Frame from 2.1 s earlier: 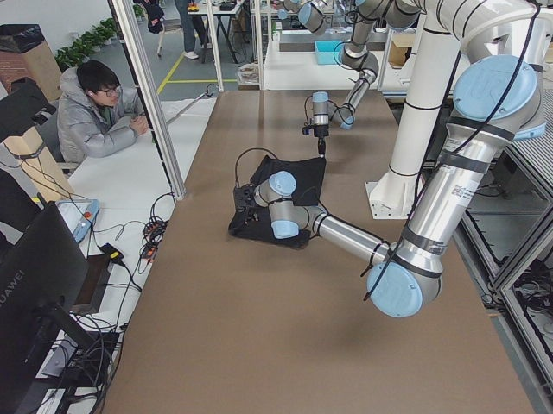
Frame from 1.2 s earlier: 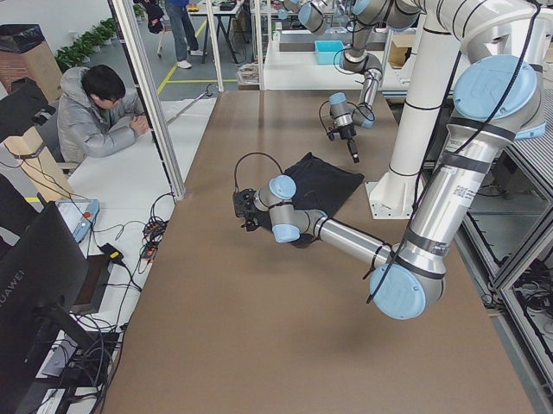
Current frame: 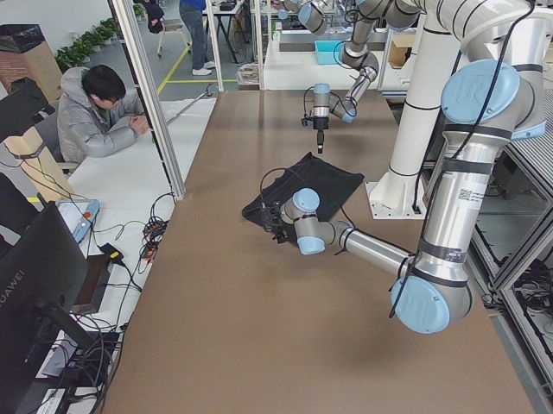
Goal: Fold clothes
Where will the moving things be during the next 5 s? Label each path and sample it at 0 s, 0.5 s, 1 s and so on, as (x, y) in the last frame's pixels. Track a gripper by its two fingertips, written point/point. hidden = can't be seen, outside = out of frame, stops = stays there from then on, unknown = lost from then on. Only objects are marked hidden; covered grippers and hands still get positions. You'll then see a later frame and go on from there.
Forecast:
black garment: (304, 196) (304, 196) (304, 196) (304, 196) (300, 195) (296, 194) (291, 193) (284, 195) (276, 197) stops
left gripper: (277, 242)/(283, 241) (292, 247)/(298, 246) (305, 251)/(311, 250) (305, 249)/(309, 249) (291, 242)/(295, 242) (275, 235)/(280, 235) (260, 228)/(264, 228) (242, 221)/(246, 221) (225, 214)/(228, 214) (218, 213)/(222, 213) (212, 213)/(217, 212)
right gripper: (319, 154)/(321, 154) (316, 152)/(318, 152) (313, 151)/(315, 151) (312, 150)/(315, 150) (312, 150)/(314, 150) (311, 150)/(314, 150) (311, 149)/(314, 149) (310, 149)/(313, 149) (309, 148)/(312, 148) (295, 153)/(298, 154) (280, 159)/(283, 160)

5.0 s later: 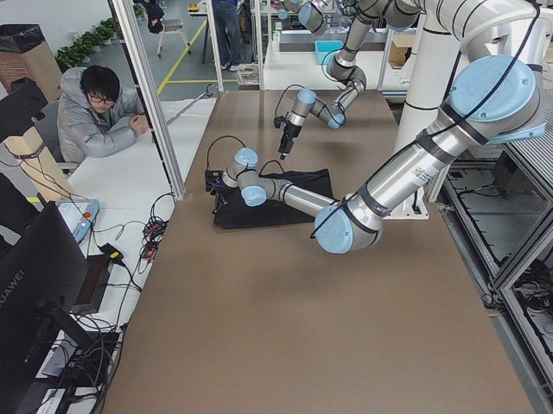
right gripper: (280, 159)/(283, 160) (264, 164)/(268, 165) (248, 169)/(252, 170) (235, 174)/(238, 175) (234, 175)/(237, 176) (231, 172)/(235, 174) (229, 168)/(232, 170) (225, 158)/(229, 159) (232, 163)/(236, 165) (240, 170)/(244, 172) (244, 173)/(248, 174)

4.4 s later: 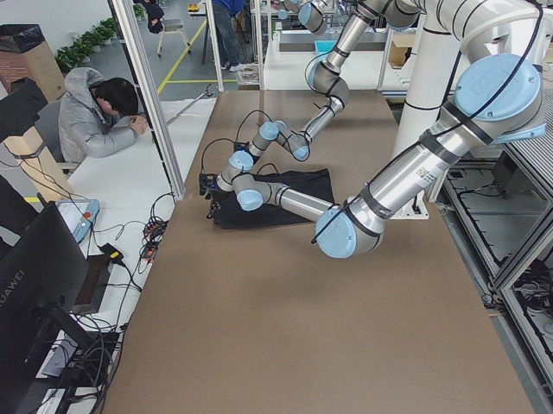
right gripper: (239, 170)/(243, 172) (243, 172)/(247, 174) (247, 174)/(251, 176) (248, 175)/(251, 177) (249, 175)/(253, 176) (250, 173)/(254, 175) (250, 171)/(253, 173) (248, 169)/(252, 171) (248, 165)/(252, 167) (250, 163)/(256, 165) (257, 164)/(263, 166)

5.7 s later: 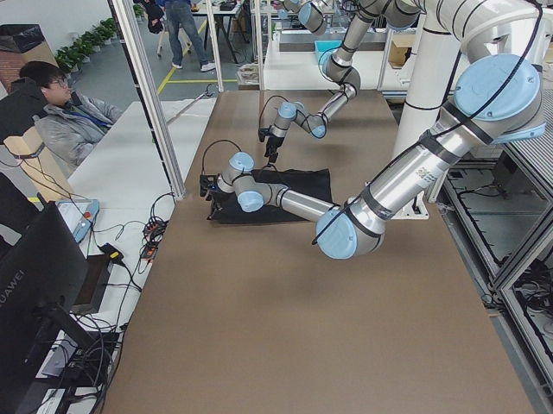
right gripper: (267, 166)/(273, 166) (274, 169)/(280, 170) (280, 173)/(287, 174) (287, 176)/(294, 177) (293, 178)/(299, 178) (292, 168)/(297, 169) (292, 160)/(295, 161) (302, 166)/(305, 166) (312, 172)/(315, 172) (320, 177)/(322, 177) (320, 180)/(323, 180)

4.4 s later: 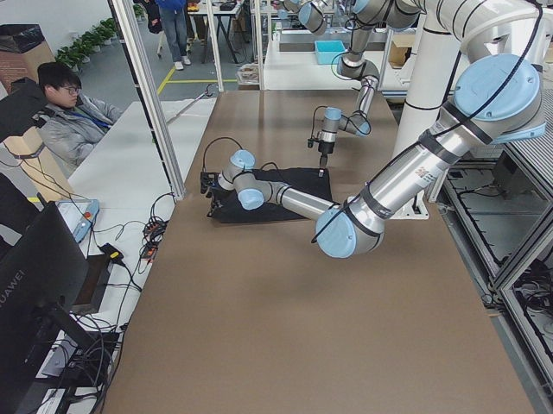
black garment: (274, 196) (274, 196) (274, 196) (274, 196) (274, 196) (274, 196) (274, 196) (274, 196) (274, 196) (277, 194) (284, 191)
left gripper: (207, 216)/(211, 216) (207, 216)/(211, 216) (207, 216)/(211, 216) (222, 217)/(226, 217) (261, 218)/(266, 218) (300, 220)/(307, 218) (328, 221)/(336, 220) (331, 222)/(338, 221) (334, 223)/(339, 223) (336, 219)/(340, 219) (337, 208)/(340, 208)
right gripper: (320, 177)/(322, 177) (320, 179)/(323, 179) (320, 181)/(323, 181) (321, 182)/(323, 182) (322, 178)/(324, 178) (323, 175)/(325, 175) (323, 172)/(326, 172) (322, 172)/(325, 172) (320, 171)/(324, 171) (323, 168)/(327, 168) (331, 162)/(334, 162)

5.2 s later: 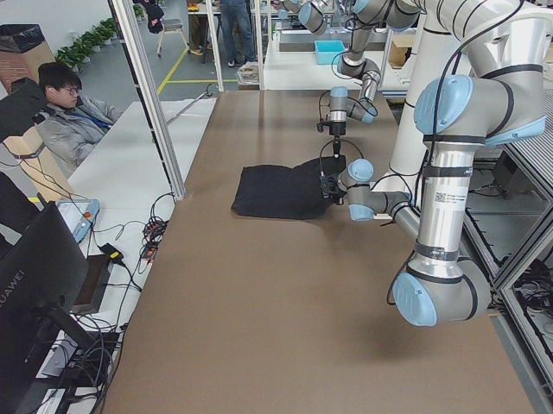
black garment: (288, 189) (281, 190) (274, 191) (267, 192) (263, 192) (259, 192) stops
left gripper: (337, 204)/(340, 204) (319, 201)/(322, 201) (300, 199)/(303, 199) (282, 197)/(285, 197) (265, 194)/(268, 194) (248, 192)/(252, 192) (234, 195)/(238, 195) (221, 203)/(227, 203) (208, 210)/(216, 211) (190, 250)/(198, 252) (169, 305)/(177, 307)
right gripper: (335, 159)/(338, 159) (319, 159)/(321, 159) (302, 159)/(305, 160) (286, 160)/(290, 161) (274, 160)/(278, 161) (263, 160)/(266, 162) (258, 161)/(262, 163) (258, 163)/(263, 164) (258, 164)/(265, 166) (263, 145)/(269, 146) (270, 116)/(276, 116)

